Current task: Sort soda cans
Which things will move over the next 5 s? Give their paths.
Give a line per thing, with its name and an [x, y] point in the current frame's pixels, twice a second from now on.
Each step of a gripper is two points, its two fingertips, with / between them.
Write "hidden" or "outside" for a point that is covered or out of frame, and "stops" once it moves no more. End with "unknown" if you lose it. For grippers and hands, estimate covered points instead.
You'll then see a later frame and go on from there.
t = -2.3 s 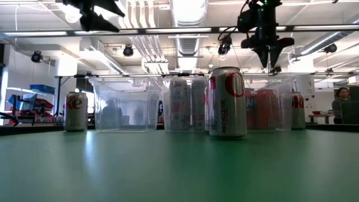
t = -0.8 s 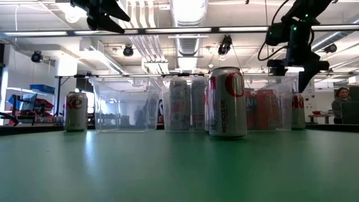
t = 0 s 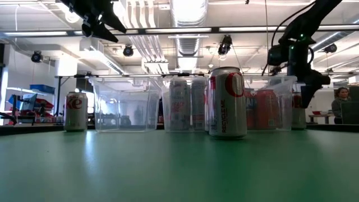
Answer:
silver Diet Coke can: [298, 111] [300, 107] [288, 52] [238, 24] [184, 21] [197, 18] [297, 53] [307, 74] [307, 86] [300, 90] [300, 90]
left gripper: [118, 42]/[126, 32] [116, 39]/[125, 30] [112, 25]/[117, 12] [93, 13]/[98, 0] [89, 11]/[93, 0] [90, 8]/[94, 0] outside outside outside outside outside
right gripper: [289, 107]/[305, 109] [293, 103]/[307, 105] [279, 48]/[297, 52] [230, 19]/[248, 24] [173, 12]/[198, 20] [182, 0]/[216, 1] [270, 31]/[318, 34] [275, 59]/[333, 62] [273, 67]/[333, 74] [266, 39]/[331, 0] outside

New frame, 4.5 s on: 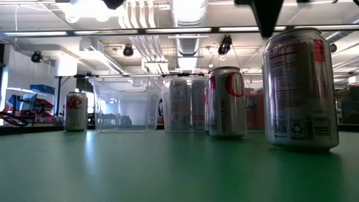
silver Diet Coke can: [227, 103] [229, 103] [231, 103] [232, 103] [207, 57] [149, 43] [136, 74] [137, 98] [140, 103] [143, 102] [146, 102]
left gripper: outside outside outside [218, 97]/[248, 93] [194, 54]/[220, 44] [139, 39]/[160, 36] [125, 70]/[145, 69] [128, 94]/[145, 95] [133, 99]/[147, 101] [138, 98]/[147, 100] [144, 97]/[148, 99]
right gripper: [266, 39]/[331, 0] outside outside outside outside [238, 0]/[263, 2] [233, 0]/[254, 9] [229, 0]/[249, 15] [230, 0]/[250, 16] [231, 0]/[252, 17] [232, 0]/[254, 18]

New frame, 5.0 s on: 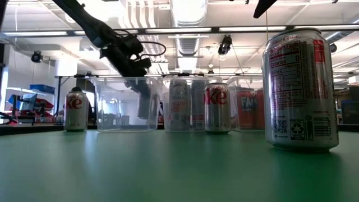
silver Diet Coke can: [146, 102] [146, 105] [147, 109] [148, 111] stops
left gripper: [144, 97]/[148, 99] [142, 99]/[148, 102] [141, 102]/[148, 105] [135, 101]/[143, 103] [123, 94]/[131, 93] [118, 91]/[126, 91] [111, 82]/[117, 81] [93, 70]/[97, 69] [80, 78]/[82, 78] [78, 86]/[83, 86] [77, 85]/[86, 84]
right gripper: [232, 0]/[254, 18] [233, 0]/[255, 18] [233, 0]/[256, 18] [232, 0]/[256, 19] [229, 1]/[253, 19] [229, 2]/[253, 19] [228, 2]/[252, 19] [228, 4]/[250, 19] [229, 11]/[251, 24] [228, 16]/[251, 29] [225, 14]/[249, 29]

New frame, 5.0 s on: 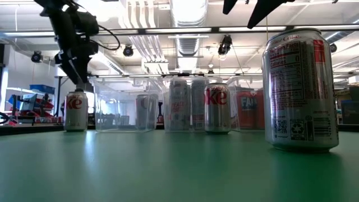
silver Diet Coke can: [76, 112] [76, 112] [76, 112] [76, 112] [76, 112] [76, 112] [74, 112] [80, 80] [92, 58] [113, 65] [125, 77]
left gripper: [77, 85]/[86, 84] [73, 86]/[91, 82] [67, 89]/[89, 89] [66, 95]/[89, 95] [65, 100]/[90, 100] [65, 102]/[90, 103] [64, 101]/[87, 103] [68, 70]/[90, 71] [79, 50]/[100, 48] [100, 56]/[120, 55] [114, 67]/[132, 67]
right gripper: [225, 14]/[249, 29] [222, 7]/[246, 25] [224, 4]/[247, 23] [226, 2]/[249, 20] [227, 0]/[250, 18] [230, 0]/[254, 15] stops

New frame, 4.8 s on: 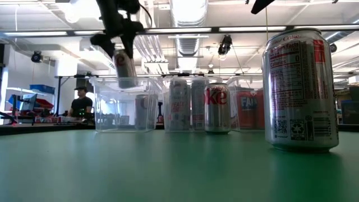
silver Diet Coke can: [125, 69] [124, 89] [124, 104] [126, 109] stops
left gripper: [113, 59]/[132, 58] [115, 79]/[133, 80] [117, 93]/[134, 95] [118, 97]/[135, 100] [118, 97]/[135, 100] [118, 97]/[135, 99] [118, 97]/[136, 98] [117, 74]/[134, 71] [116, 46]/[132, 37] [115, 25]/[130, 10] [113, 27]/[127, 13]
right gripper: [229, 0]/[253, 14] [230, 0]/[254, 14] [231, 0]/[255, 13] [232, 0]/[256, 13] [232, 0]/[256, 13] [232, 0]/[256, 13] [232, 0]/[256, 13] [225, 23]/[250, 33] [216, 51]/[243, 58] [208, 75]/[236, 78] [204, 82]/[233, 84]

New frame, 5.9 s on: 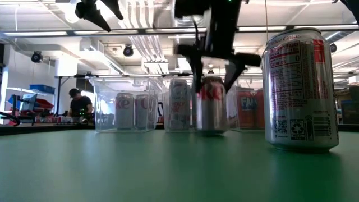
silver Diet Coke can: [211, 105] [162, 100] [141, 105] [142, 105] [142, 105] [143, 105] [143, 58] [139, 44] [138, 76] [140, 96] [141, 102]
left gripper: [110, 31]/[122, 19] [114, 34]/[121, 20] [105, 53]/[105, 42] [118, 67]/[121, 62] [131, 80]/[136, 82] [137, 89]/[146, 94] [134, 49]/[148, 48] [132, 38]/[144, 36] [134, 70]/[144, 70] [137, 89]/[146, 91] [138, 94]/[147, 98]
right gripper: [197, 93]/[225, 93] [149, 86]/[177, 85] [127, 91]/[155, 89] [147, 60]/[174, 66] [167, 30]/[193, 42] [175, 15]/[201, 31] [174, 13]/[202, 30] [170, 8]/[199, 28] [169, 2]/[199, 26] stops

